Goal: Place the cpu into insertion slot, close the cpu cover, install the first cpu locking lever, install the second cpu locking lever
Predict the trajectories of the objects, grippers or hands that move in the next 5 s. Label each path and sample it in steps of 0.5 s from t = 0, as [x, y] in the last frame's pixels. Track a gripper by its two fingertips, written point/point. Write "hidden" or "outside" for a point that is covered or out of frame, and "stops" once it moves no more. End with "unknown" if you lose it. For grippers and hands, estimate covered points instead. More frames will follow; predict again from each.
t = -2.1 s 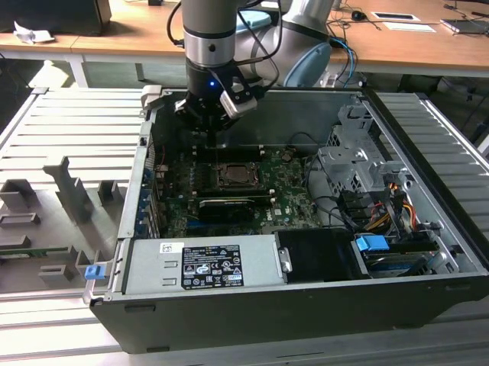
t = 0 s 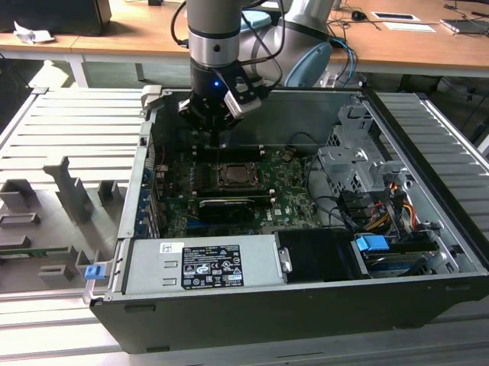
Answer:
silver cpu locking lever: [218, 152] [227, 155] [233, 156] stops
gripper: [214, 147]/[214, 147] [215, 147]/[215, 147] [215, 147]/[215, 147] [216, 147]/[216, 147] [216, 147]/[216, 147] [217, 147]/[217, 147] [220, 148]/[220, 148] [221, 149]/[221, 149] stops

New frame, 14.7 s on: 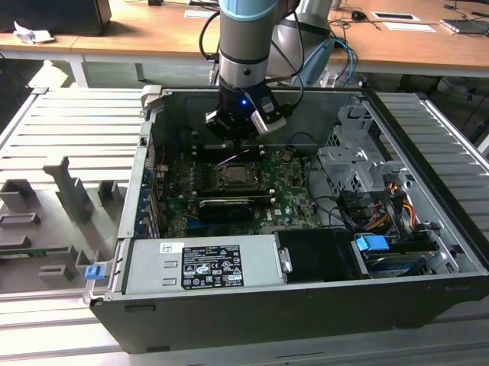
gripper: [236, 153]/[235, 153] [236, 153]/[236, 153] [236, 153]/[236, 153] [237, 154]/[237, 154] [240, 154]/[240, 154] [241, 156]/[241, 156] [242, 158]/[241, 158] [243, 159]/[242, 159] stops

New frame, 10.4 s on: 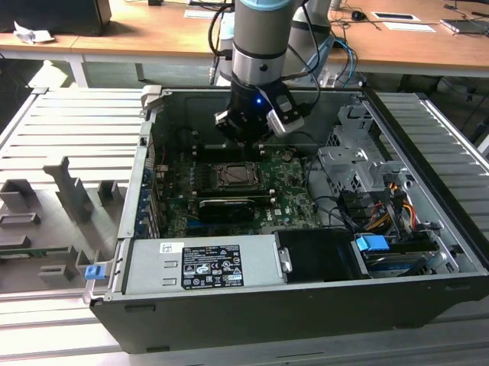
gripper: [246, 156]/[246, 156] [248, 169]/[248, 169] [248, 173]/[248, 173] [246, 178]/[246, 178] [232, 180]/[232, 180] [229, 182]/[229, 182] [229, 183]/[229, 183] [224, 184]/[224, 184] [223, 187]/[223, 187] stops

